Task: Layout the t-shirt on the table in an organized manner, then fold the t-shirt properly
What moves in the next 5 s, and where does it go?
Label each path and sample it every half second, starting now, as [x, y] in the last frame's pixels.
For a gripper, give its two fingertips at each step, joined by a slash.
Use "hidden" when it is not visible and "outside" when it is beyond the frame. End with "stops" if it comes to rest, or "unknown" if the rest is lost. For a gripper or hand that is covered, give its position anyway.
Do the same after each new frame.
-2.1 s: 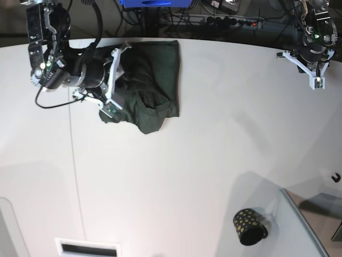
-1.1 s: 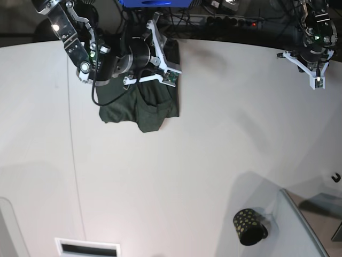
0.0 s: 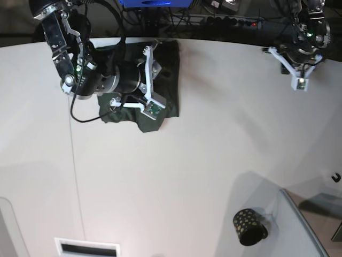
robot's left gripper: [282, 70]/[282, 70] [203, 70]/[196, 68] [179, 82]/[163, 77] [177, 80]/[161, 76] [160, 77]/[160, 77] [174, 80]/[174, 80] [281, 63]/[281, 63] [293, 60]/[293, 60] [249, 71]/[230, 73] [186, 79]/[160, 75] [158, 85]/[140, 82]
robot's right gripper: [176, 74]/[167, 86] [73, 116]/[60, 119] [64, 109]/[52, 112] [64, 109]/[51, 112] [64, 110]/[51, 113] [62, 109]/[49, 111] [139, 76]/[129, 88] [167, 72]/[158, 85] [117, 102]/[105, 111] [81, 106]/[68, 113] [69, 111]/[56, 116]

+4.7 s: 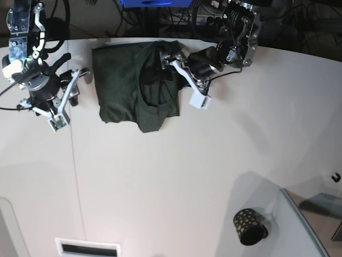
dark green t-shirt: [137, 82] [140, 85] [165, 88] [173, 97] [162, 104] [156, 104] [156, 103] [157, 100] stops
robot's left gripper: [172, 83]/[147, 79] [153, 79]/[149, 79] [197, 97]/[193, 95] [180, 111]/[180, 107] [163, 122]/[163, 117] [159, 120]/[158, 115] [157, 130]/[158, 113] [159, 143]/[161, 118] [159, 151]/[161, 126] [152, 158]/[154, 132] [161, 156]/[160, 129]
robot's right gripper: [82, 106]/[69, 113] [55, 112]/[42, 117] [52, 113]/[39, 116] [55, 112]/[41, 116] [54, 112]/[41, 115] [54, 113]/[41, 116] [54, 113]/[41, 116] [54, 113]/[41, 117] [54, 121]/[40, 124] [53, 126]/[40, 130] [60, 137]/[46, 141]

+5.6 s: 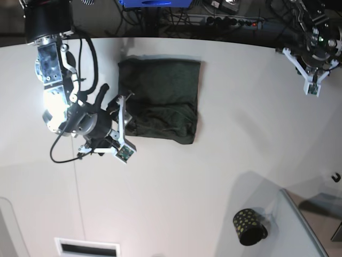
robot's left gripper: [300, 74]/[300, 74] [287, 59]/[287, 59] [283, 54]/[283, 54] [283, 53]/[283, 53] [283, 57]/[283, 57] [283, 54]/[282, 54] [283, 54]/[283, 54] [283, 55]/[283, 55] [267, 104]/[267, 104] [291, 51]/[291, 51] [288, 52]/[288, 52]
robot's right gripper: [138, 130]/[128, 141] [152, 130]/[142, 139] [152, 133]/[143, 142] [145, 136]/[145, 137] [140, 146]/[139, 146] [140, 153]/[139, 153] [145, 156]/[136, 160] [161, 165]/[149, 173] [155, 146]/[144, 156] [188, 139]/[179, 149] [184, 142]/[177, 149]

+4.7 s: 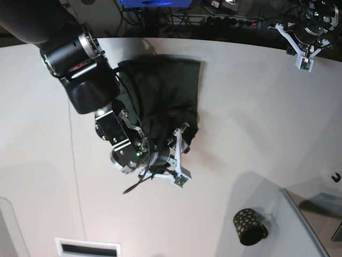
robot's left gripper: [289, 52]/[289, 52] [288, 52]/[288, 52] [288, 52]/[288, 52] [285, 51]/[285, 51] [250, 71]/[250, 71] [181, 95]/[181, 95] [200, 70]/[200, 70] [190, 94]/[190, 94] [194, 90]/[194, 90] [265, 59]/[265, 59] outside
robot's right gripper: [190, 148]/[180, 158] [183, 146]/[180, 149] [185, 153]/[184, 153] [190, 151]/[181, 159] [127, 139]/[126, 140] [128, 98]/[128, 98] [144, 77]/[144, 77] [147, 90]/[146, 90] [144, 88]/[144, 88] [81, 61]/[81, 61] outside

